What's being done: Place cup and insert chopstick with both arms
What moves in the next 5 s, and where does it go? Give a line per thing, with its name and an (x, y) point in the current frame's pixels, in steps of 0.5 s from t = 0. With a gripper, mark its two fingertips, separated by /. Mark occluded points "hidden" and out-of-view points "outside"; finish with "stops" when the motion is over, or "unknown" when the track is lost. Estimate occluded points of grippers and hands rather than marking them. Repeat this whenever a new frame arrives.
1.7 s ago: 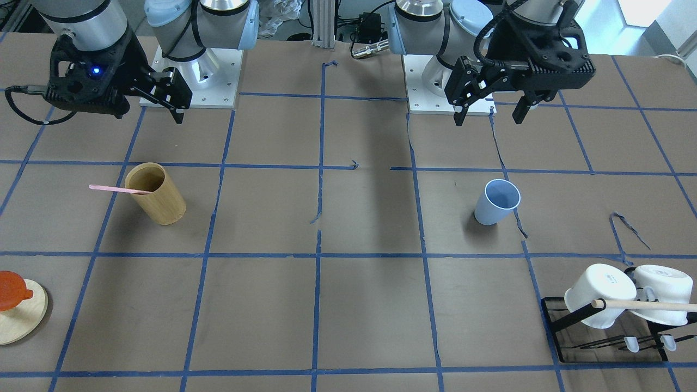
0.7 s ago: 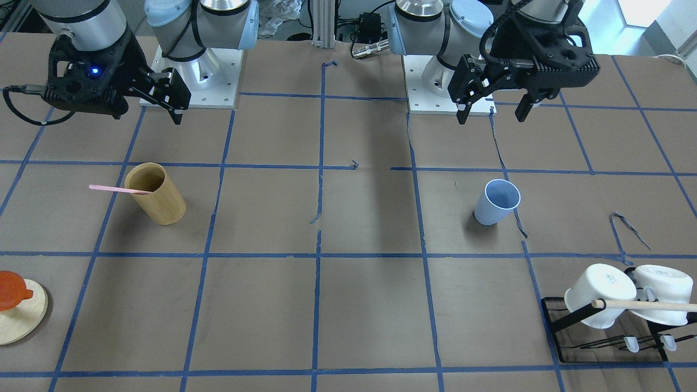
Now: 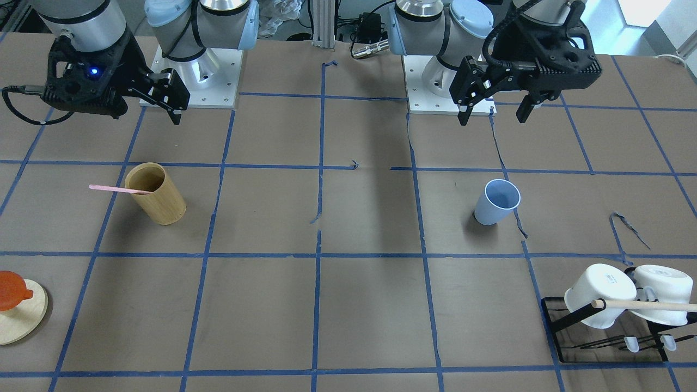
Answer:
light blue cup: (497, 203) (497, 203) (497, 203) (497, 203) (497, 203) (497, 203) (497, 203) (494, 203) (474, 209) (404, 233) (335, 258)
robot's left gripper: (517, 119)/(464, 122) (518, 119)/(464, 122) (518, 119)/(464, 122) (518, 120)/(464, 123) (518, 131)/(468, 134) (505, 186)/(462, 189) (497, 199)/(462, 200) (487, 201)/(481, 202) (461, 204)/(459, 205) (352, 184)/(350, 184) (302, 241)/(299, 242)
robot's right gripper: (175, 120)/(120, 114) (169, 120)/(114, 113) (169, 119)/(113, 112) (180, 116)/(126, 112) (181, 116)/(126, 111) (171, 123)/(117, 117) (127, 140)/(74, 133) (119, 165)/(68, 159) (118, 180)/(72, 173) (118, 188)/(80, 180) (108, 193)/(90, 189)

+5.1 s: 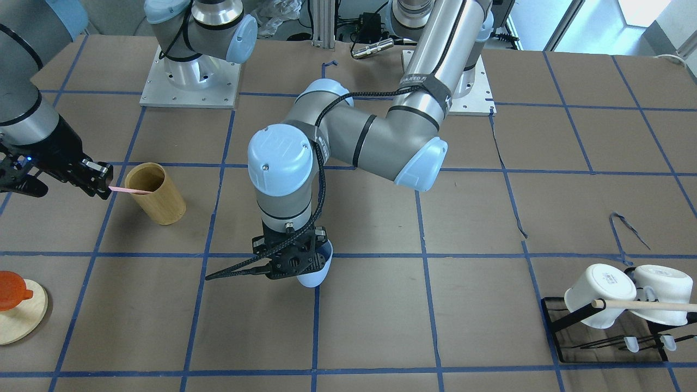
light blue cup: (315, 265) (319, 271) (323, 277) stops
pink chopstick: (122, 189) (121, 189) (120, 188) (114, 181) (106, 172) (98, 164) (111, 174) (150, 191) (221, 213) (291, 236) (321, 247)
robot's left gripper: (295, 257)/(293, 257) (305, 273)/(303, 274) (308, 277)/(306, 278) (321, 276)/(295, 282) (412, 231)/(359, 230) (487, 132)/(430, 128) (496, 128)/(442, 125) (511, 120)/(457, 118) stops
robot's right gripper: (107, 194)/(93, 190) (108, 194)/(96, 191) (106, 192)/(98, 191) (103, 191)/(99, 190) (101, 188)/(96, 187) (68, 166)/(63, 165) (48, 154)/(42, 153) (127, 176)/(119, 176) (240, 208)/(232, 208) (305, 231)/(298, 231) (314, 238)/(307, 238)

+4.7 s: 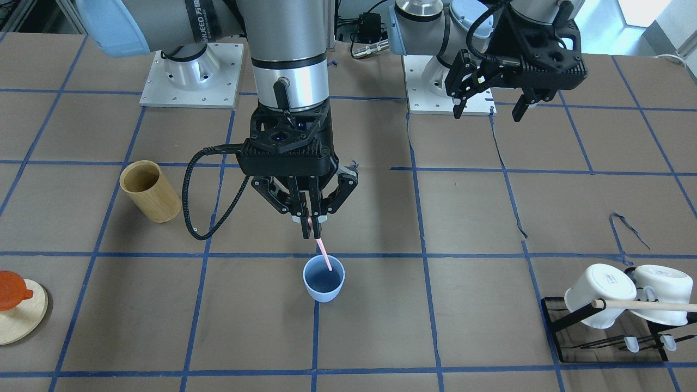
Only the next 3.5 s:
pink chopstick: (321, 245) (320, 249) (316, 258) (305, 281) stops
robot's right gripper: (311, 234)/(305, 234) (314, 241)/(307, 240) (313, 242)/(302, 242) (315, 230)/(259, 226) (227, 209)/(169, 201) (197, 172)/(141, 161) (188, 131)/(132, 122) (164, 129)/(108, 123)

